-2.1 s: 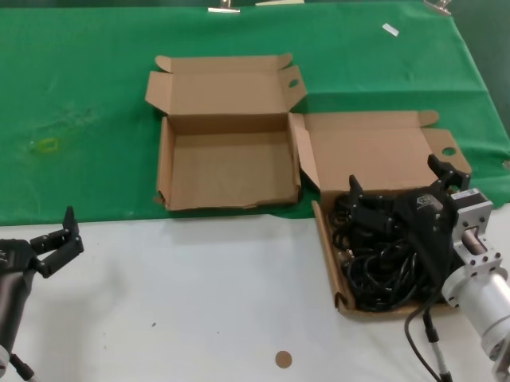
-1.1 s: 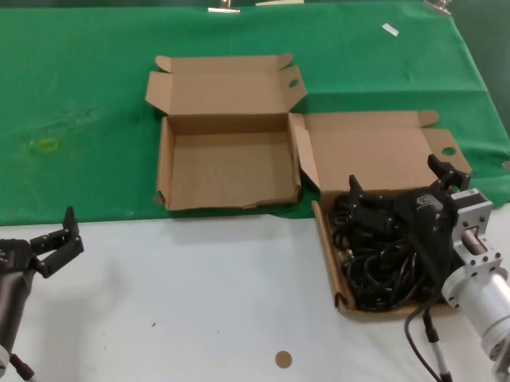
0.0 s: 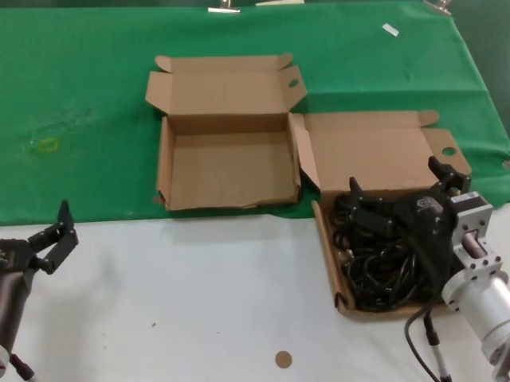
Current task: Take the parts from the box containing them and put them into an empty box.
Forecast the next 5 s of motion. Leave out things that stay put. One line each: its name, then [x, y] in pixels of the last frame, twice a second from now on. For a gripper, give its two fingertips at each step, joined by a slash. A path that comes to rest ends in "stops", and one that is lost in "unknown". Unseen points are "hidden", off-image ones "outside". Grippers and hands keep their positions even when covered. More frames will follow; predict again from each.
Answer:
bundled black power cord: [394, 265] [394, 265] [394, 265] [394, 265] [394, 265] [394, 265] [394, 264] [394, 264] [393, 260] [392, 252] [391, 242]
robot's left gripper: outside/[68, 205] [5, 203]/[54, 200] [19, 199]/[41, 198] [27, 198]/[34, 197] stops
robot's right gripper: [356, 183]/[432, 163] [369, 183]/[446, 157] [372, 197]/[439, 144] [386, 226]/[422, 150] [406, 261]/[409, 177] [420, 276]/[406, 194] [438, 286]/[418, 210] [427, 275]/[411, 218] [414, 270]/[405, 237] [413, 264]/[409, 250] [414, 245]/[412, 239]

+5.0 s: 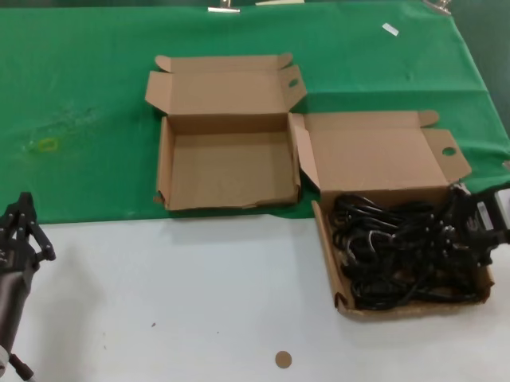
bundled black power cord: [391, 242] [359, 218] [293, 192] [244, 180] [228, 163] [220, 170] [222, 177] stops
robot's left gripper: [28, 198]/[34, 197] [28, 198]/[34, 197] [28, 198]/[34, 197] [28, 198]/[34, 197] [28, 198]/[34, 197] [28, 198]/[34, 197] [28, 198]/[34, 197] [26, 198]/[35, 197] [18, 199]/[43, 198] outside/[59, 201] outside/[68, 205]
robot's right gripper: [414, 245]/[412, 239] [371, 216]/[369, 209] [306, 192]/[304, 186] [255, 180]/[253, 174] [234, 163]/[232, 157] [230, 149]/[228, 142] [228, 147]/[225, 133] [223, 162]/[216, 120] [205, 175]/[214, 111] [212, 176]/[247, 107] [248, 171]/[304, 117]

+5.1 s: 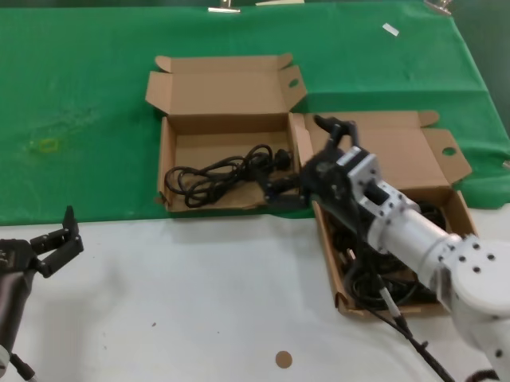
robot's right gripper: [259, 170]/[318, 120] [324, 175]/[396, 146] [355, 180]/[430, 160] stops

